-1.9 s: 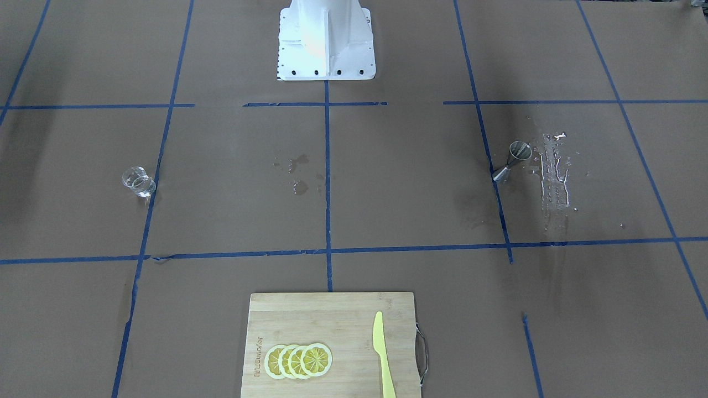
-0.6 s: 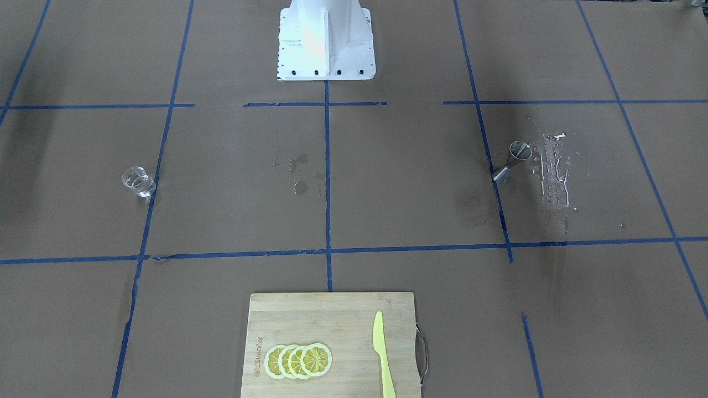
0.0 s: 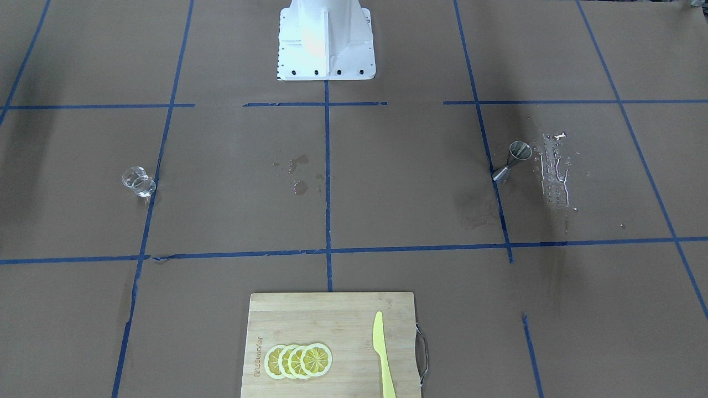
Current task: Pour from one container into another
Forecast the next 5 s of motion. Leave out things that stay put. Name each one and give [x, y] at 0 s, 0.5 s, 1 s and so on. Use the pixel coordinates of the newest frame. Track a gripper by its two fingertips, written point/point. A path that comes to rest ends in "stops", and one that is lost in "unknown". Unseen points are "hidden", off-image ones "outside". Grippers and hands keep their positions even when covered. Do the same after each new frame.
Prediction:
robot's left gripper: outside outside outside/[668, 146] [663, 168]/[620, 147] [613, 174]/[573, 157] [574, 167]/[534, 154] [548, 156]/[510, 145] [534, 165]/[497, 156] [532, 172]/[495, 163] [525, 176]/[497, 170] [520, 176]/[498, 171]

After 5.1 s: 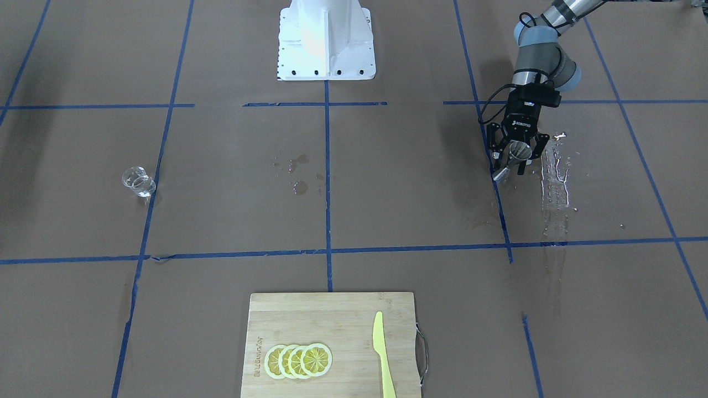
steel jigger: [511, 161] [511, 161] [511, 161] [511, 161] [511, 161] [511, 161] [511, 161] [510, 158] [508, 154] [507, 151] [471, 140]
robot's left gripper: [519, 176]/[497, 171] [517, 175]/[495, 170] [515, 173]/[495, 168] [521, 173]/[500, 168] [520, 173]/[502, 169] [518, 173]/[501, 169] [516, 172]/[504, 170] [513, 170]/[505, 168] [509, 167]/[501, 164] [503, 158]/[494, 155] [471, 146]/[463, 141]

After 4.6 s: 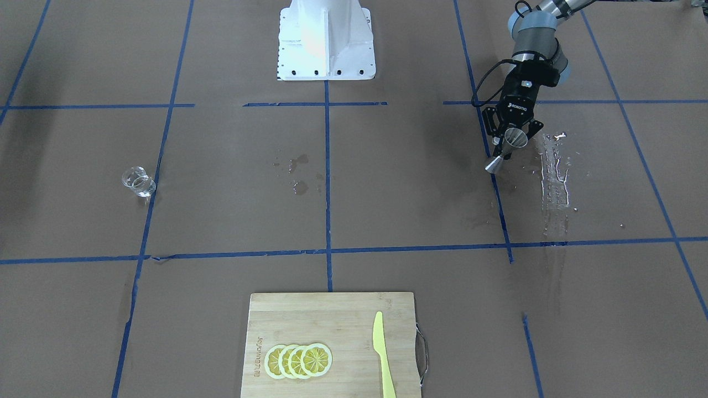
steel jigger: [507, 150] [467, 139] [417, 140] [360, 158] [338, 154] [316, 149] [314, 148] [317, 147] stops
robot's left gripper: [501, 156]/[492, 153] [466, 145]/[458, 140] [418, 149]/[412, 142] [354, 177]/[351, 169] [318, 184]/[316, 176] [308, 164]/[306, 156] [315, 157]/[313, 149] [317, 158]/[315, 150] stops
robot's right gripper: outside outside outside outside outside outside outside [66, 158]/[19, 157] [109, 151]/[64, 149] [127, 157]/[83, 155] [138, 164]/[94, 161]

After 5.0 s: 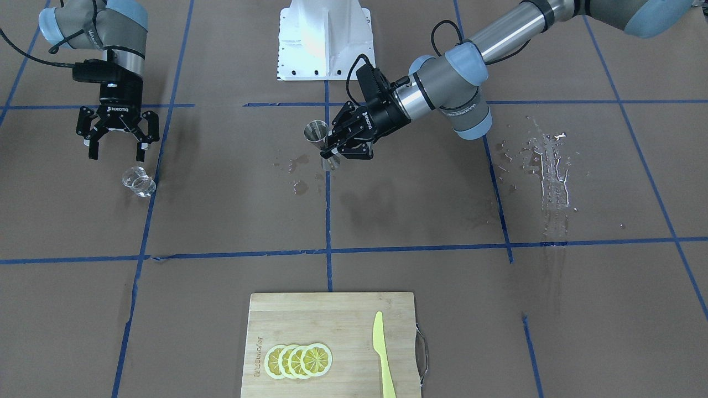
robot's right gripper: [137, 163]/[93, 160] [151, 176]/[108, 173] [148, 182]/[106, 178] [154, 186]/[112, 182] [153, 187]/[112, 183] [155, 188]/[116, 184] [157, 190]/[122, 187] [155, 192]/[124, 189] [150, 193]/[128, 190] [155, 188]/[133, 186] [158, 185]/[135, 183]

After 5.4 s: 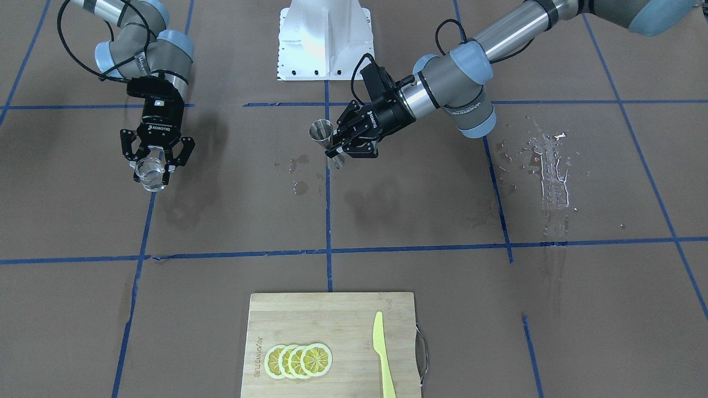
small clear glass cup: [152, 174] [195, 155] [237, 138] [252, 134] [268, 130] [280, 127] [283, 125] [287, 123] stops
robot's right gripper: [173, 186]/[148, 184] [218, 169]/[192, 167] [249, 152]/[222, 152] [279, 143]/[252, 143] [290, 142]/[264, 141] [295, 141]/[270, 139] [302, 138]/[279, 134] stops

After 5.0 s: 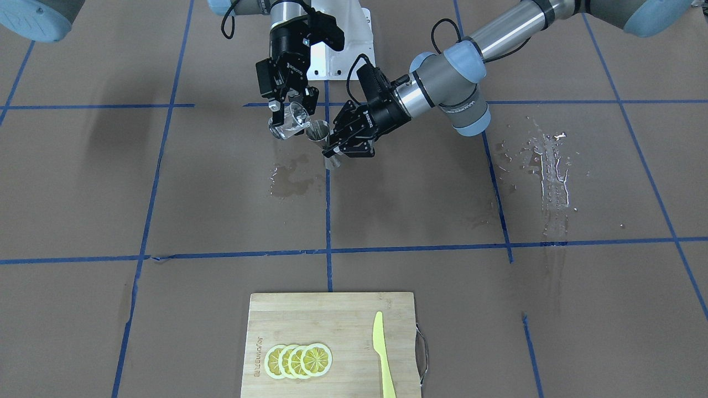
steel jigger: [323, 145] [323, 145] [323, 145] [323, 145] [323, 145] [323, 145] [324, 145] [325, 145] [330, 146] [363, 145] [397, 144]
small clear glass cup: [290, 122] [290, 121] [291, 121] [291, 121] [293, 112] [295, 104] [283, 109] [269, 115] [240, 135] stops
robot's left gripper: [323, 155]/[321, 147] [323, 155]/[321, 147] [323, 155]/[321, 147] [323, 155]/[321, 147] [323, 154]/[321, 147] [323, 154]/[321, 147] [323, 155]/[321, 147] [324, 155]/[322, 148] [329, 157]/[326, 150] [348, 161]/[345, 153] [379, 156]/[376, 148]
robot's right gripper: [300, 138]/[282, 130] [299, 137]/[283, 129] [298, 137]/[284, 129] [298, 137]/[286, 128] [300, 132]/[288, 123] [307, 120]/[287, 115] [304, 117]/[281, 113] [286, 130]/[262, 124] [255, 152]/[229, 144] [250, 157]/[224, 150] [250, 157]/[224, 150]

